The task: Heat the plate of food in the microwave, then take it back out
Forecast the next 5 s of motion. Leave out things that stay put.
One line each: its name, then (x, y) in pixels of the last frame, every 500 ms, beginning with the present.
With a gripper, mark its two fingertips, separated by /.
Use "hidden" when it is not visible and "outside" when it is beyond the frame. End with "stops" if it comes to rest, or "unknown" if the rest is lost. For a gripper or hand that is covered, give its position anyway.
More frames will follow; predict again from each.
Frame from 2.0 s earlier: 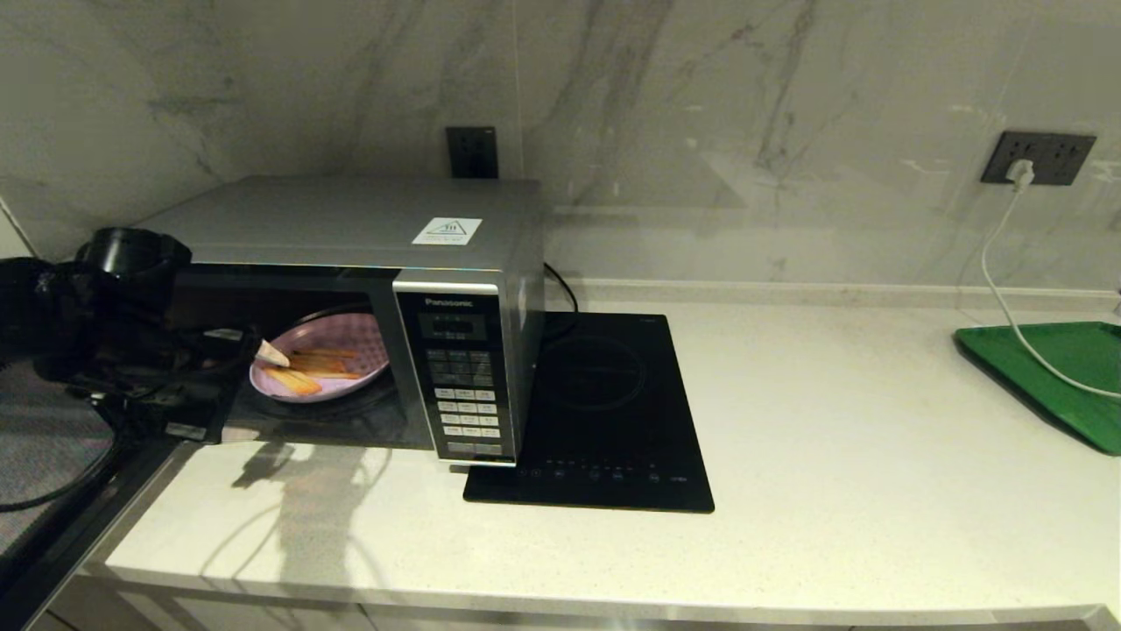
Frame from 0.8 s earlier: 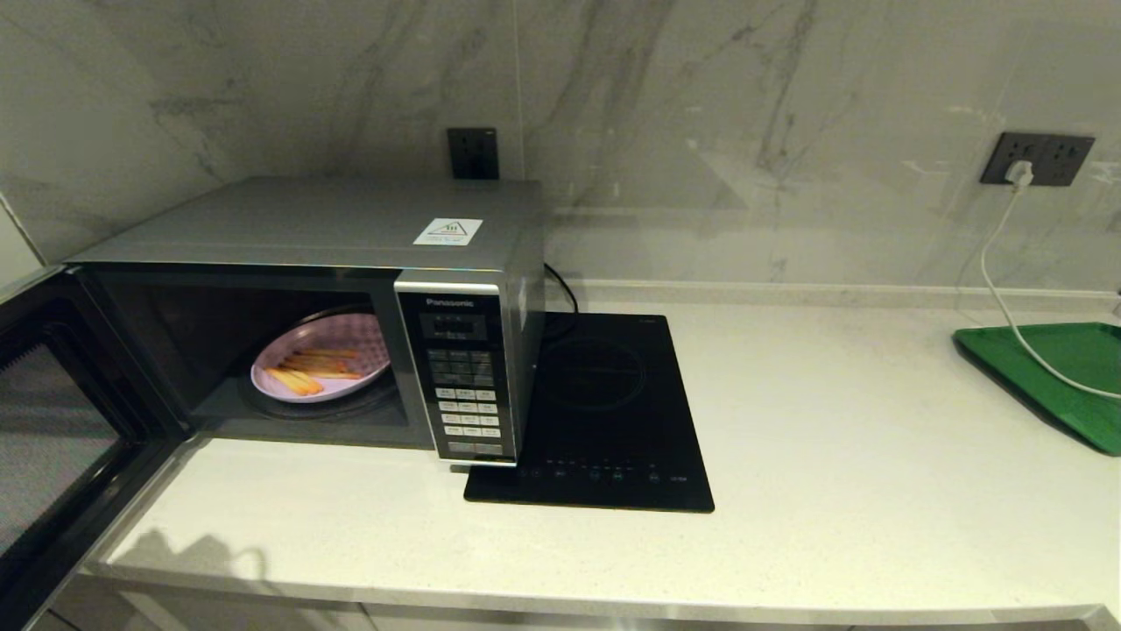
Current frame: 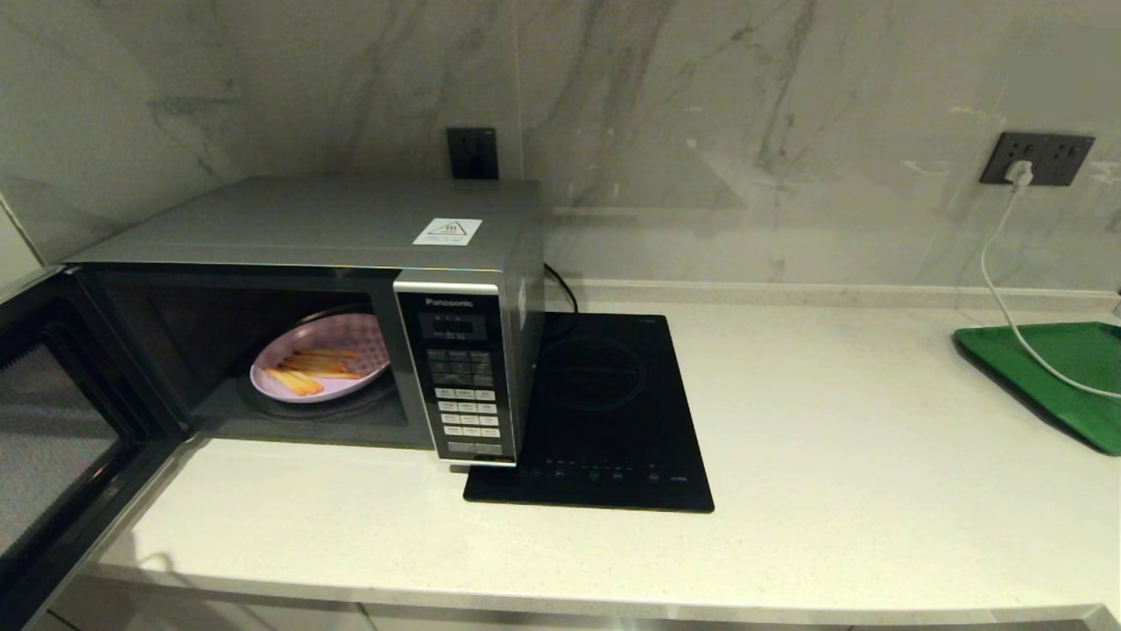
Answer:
silver microwave door with dark window: (42, 445) (44, 450) (62, 465) (136, 464) (241, 405) (254, 373) stops
robot's left gripper: outside outside outside (48, 440)/(51, 438) (228, 347)/(231, 346) (311, 339)/(313, 338) (331, 332)/(333, 331) (350, 323)/(351, 321) (337, 361)/(339, 360) (306, 520)/(309, 520) (433, 493)/(435, 493)

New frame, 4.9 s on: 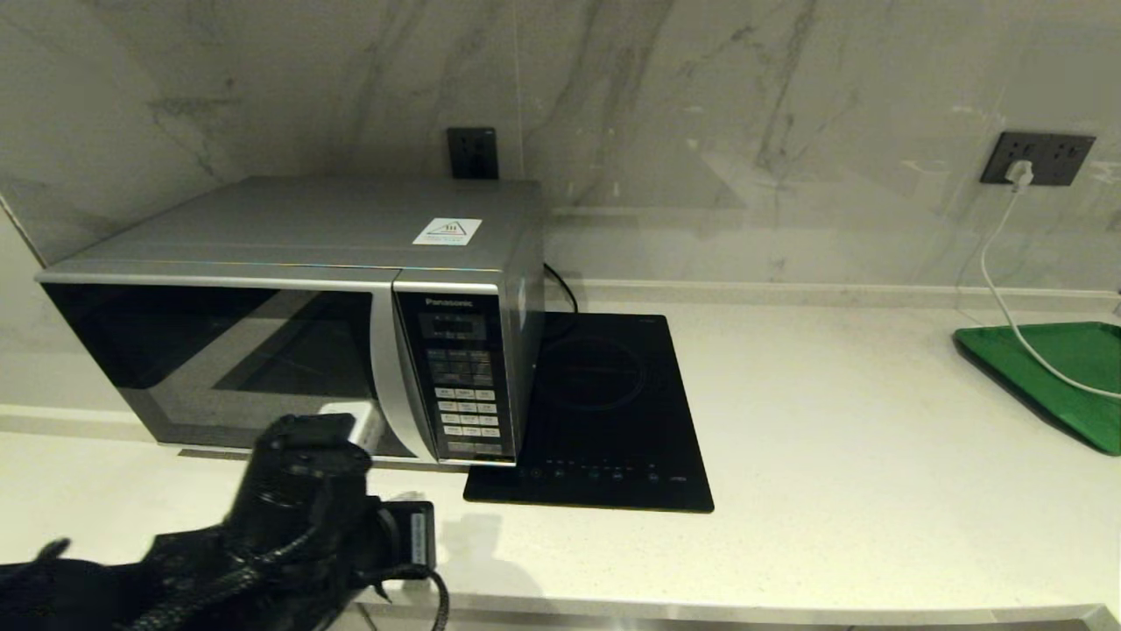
robot's left gripper: (416, 491)/(419, 491) (497, 500)/(499, 500) (495, 483)/(497, 483) (502, 464)/(504, 464) (492, 448)/(494, 448) (488, 442)/(490, 442) (482, 504)/(484, 504) (332, 580)/(335, 580) outside outside outside

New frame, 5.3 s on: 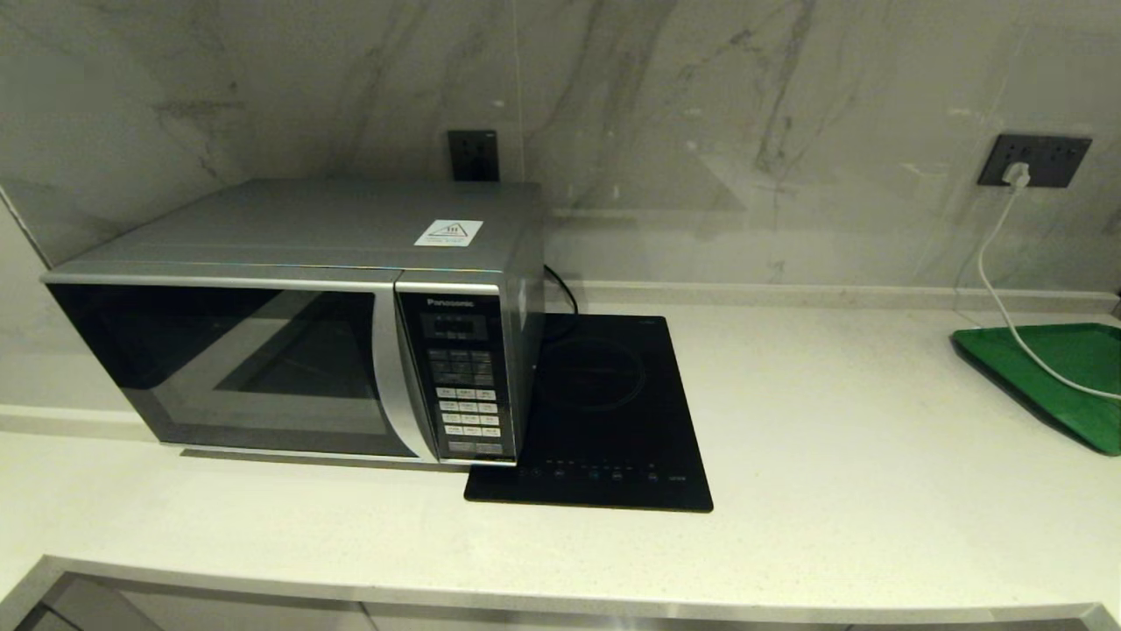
robot's left gripper: outside outside outside (217, 526)/(218, 524) (266, 476)/(266, 475) (284, 431)/(284, 431) (311, 423)/(311, 425) (325, 411)/(325, 424) (351, 393)/(352, 417) (378, 392)/(377, 422) (408, 397)/(406, 432)

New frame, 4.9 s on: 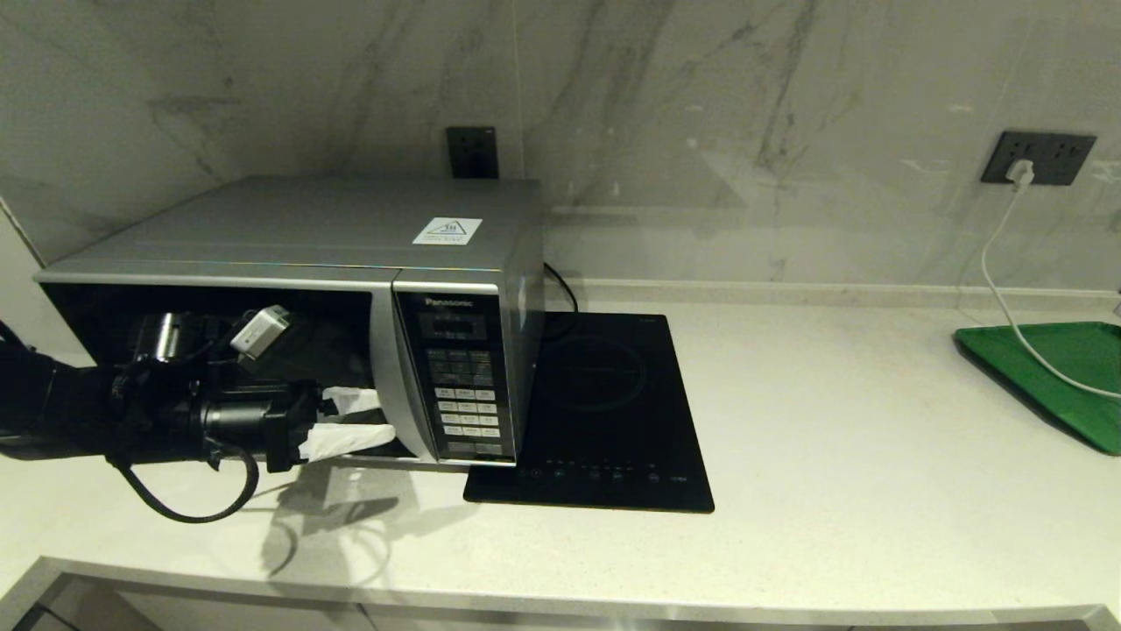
silver microwave door with dark window: (256, 366) (256, 366) (255, 368) (253, 373) (252, 377) (252, 378) (252, 378) (252, 379) (252, 379) (249, 387) (219, 413)
robot's left gripper: (398, 396)/(396, 429) (418, 404)/(416, 438) (413, 421)/(410, 450) (376, 444)/(372, 456) (287, 442)/(288, 443) (255, 365)/(255, 365) (280, 211)/(282, 211) (280, 210)/(283, 210) (310, 237)/(312, 237) (323, 271)/(326, 271) (301, 299)/(304, 299)

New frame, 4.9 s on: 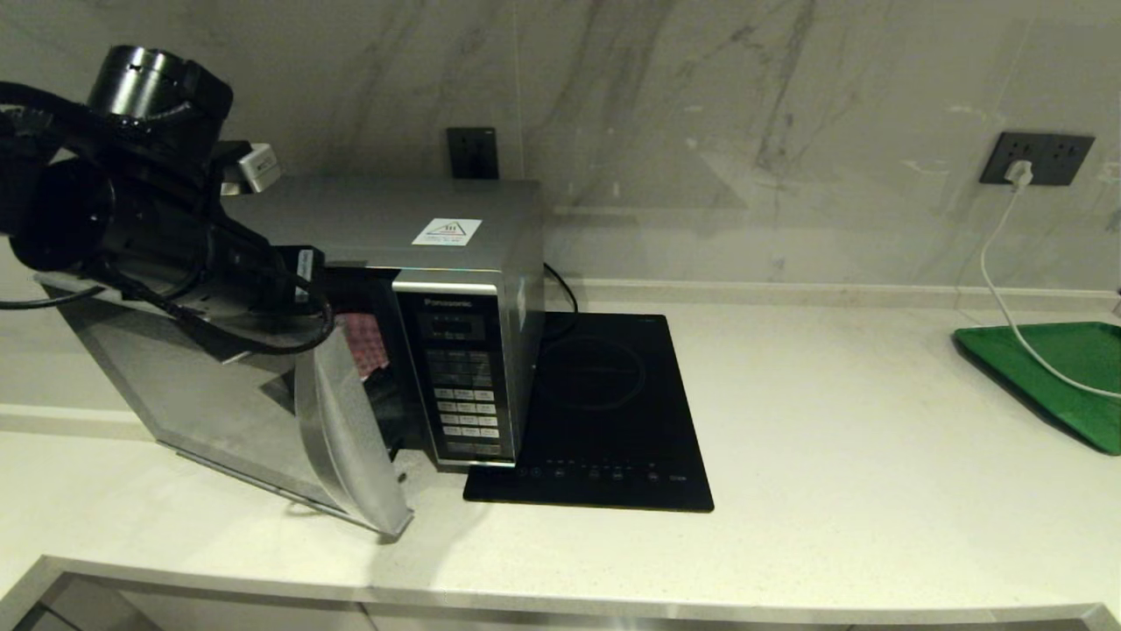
silver microwave door with dark window: (243, 400) (153, 448) (73, 467) (42, 444) stops
robot's left gripper: (314, 293)/(316, 293) (216, 324)/(219, 324) (74, 372)/(78, 371) (121, 385)/(124, 383) (185, 423)/(186, 421) (239, 441)/(240, 439) (180, 450)/(181, 448) (189, 459)/(191, 457) (257, 439)/(267, 418) (259, 439)/(280, 381) (268, 441)/(293, 370)

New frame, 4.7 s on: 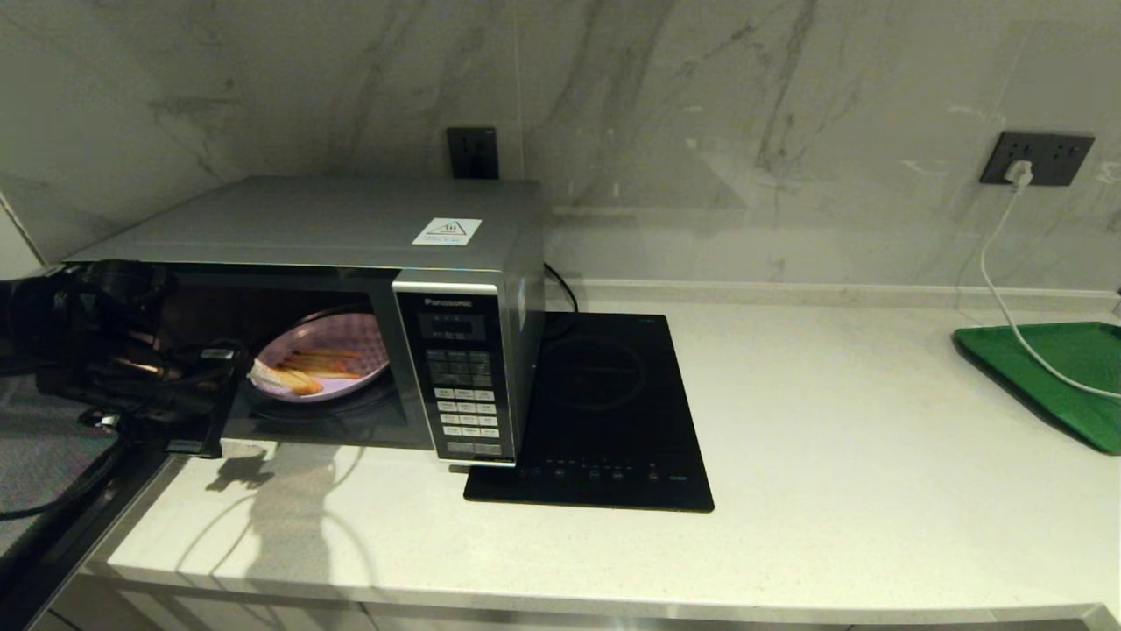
purple plate of fries: (322, 356) (322, 356) (322, 356) (322, 356) (324, 360) (327, 370) (324, 370) (313, 390) (277, 456) (367, 496) (458, 537)
robot's left gripper: (261, 441)/(283, 377) (275, 443)/(301, 371) (278, 453)/(307, 377) (279, 459)/(309, 382) (289, 449)/(310, 395) (296, 414)/(297, 410) (296, 412)/(298, 408) (268, 437)/(270, 433) (212, 516)/(215, 511) (217, 597)/(221, 591) outside

